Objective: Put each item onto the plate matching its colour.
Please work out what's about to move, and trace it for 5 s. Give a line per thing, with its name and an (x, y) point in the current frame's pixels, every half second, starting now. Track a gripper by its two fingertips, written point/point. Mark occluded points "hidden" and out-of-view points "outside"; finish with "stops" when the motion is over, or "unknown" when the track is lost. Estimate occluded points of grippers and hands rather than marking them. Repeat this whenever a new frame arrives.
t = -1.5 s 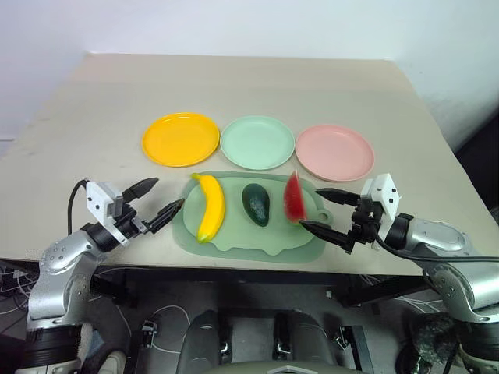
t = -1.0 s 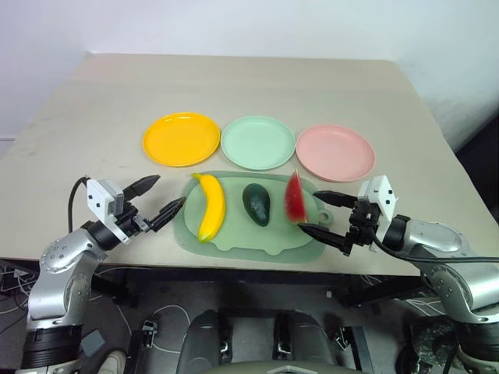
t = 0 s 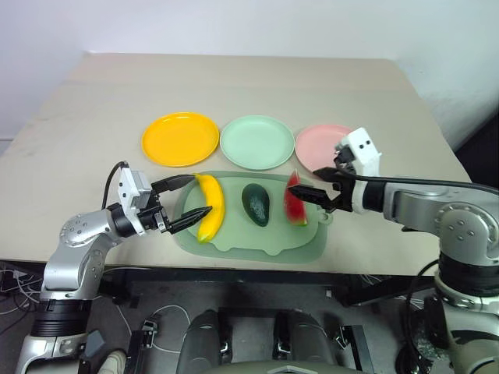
watermelon slice: (295, 200) (298, 201) (301, 203) (303, 201) (317, 172) (331, 143) stops
dark green avocado: (256, 204) (256, 204) (256, 204) (254, 204) (252, 204) (249, 204) (248, 204) (249, 204) (248, 204) (247, 203) (248, 188)
right gripper: (313, 172)/(287, 188) (306, 177)/(288, 196) (299, 182)/(288, 205) (298, 184)/(288, 206) (317, 160)/(302, 176) (333, 135)/(317, 146) (315, 144)/(298, 154) (275, 170)/(266, 176) (259, 183)/(250, 191) (254, 190)/(240, 204) (252, 182)/(237, 198)

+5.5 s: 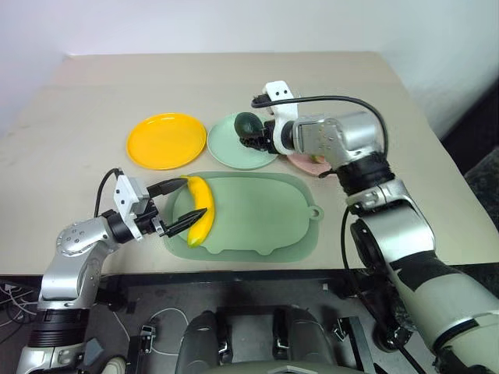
watermelon slice: (329, 146) (330, 146) (332, 146) (332, 147) (332, 147) (335, 149) stops
dark green avocado: (251, 129) (242, 136) (237, 143) (242, 142) (242, 145) (245, 145) (249, 145) (247, 145) stops
yellow banana: (201, 210) (202, 210) (203, 210) (204, 210) (204, 210) (207, 209) (209, 208) (208, 205) (212, 187) (200, 151) (169, 135)
left gripper: (188, 180)/(207, 209) (185, 180)/(206, 208) (181, 180)/(203, 207) (181, 182)/(206, 206) (172, 169)/(204, 186) (178, 187)/(214, 196) (189, 185)/(228, 189) (197, 190)/(223, 193) (204, 181)/(222, 186) (194, 145)/(213, 147) (163, 126)/(183, 125)
right gripper: (255, 124)/(239, 140) (246, 118)/(227, 135) (241, 111)/(217, 128) (258, 132)/(235, 158) (273, 174)/(253, 203) (282, 179)/(265, 209) (286, 179)/(269, 210) (289, 179)/(271, 210) (289, 177)/(271, 208) (284, 172)/(266, 204) (283, 168)/(266, 199)

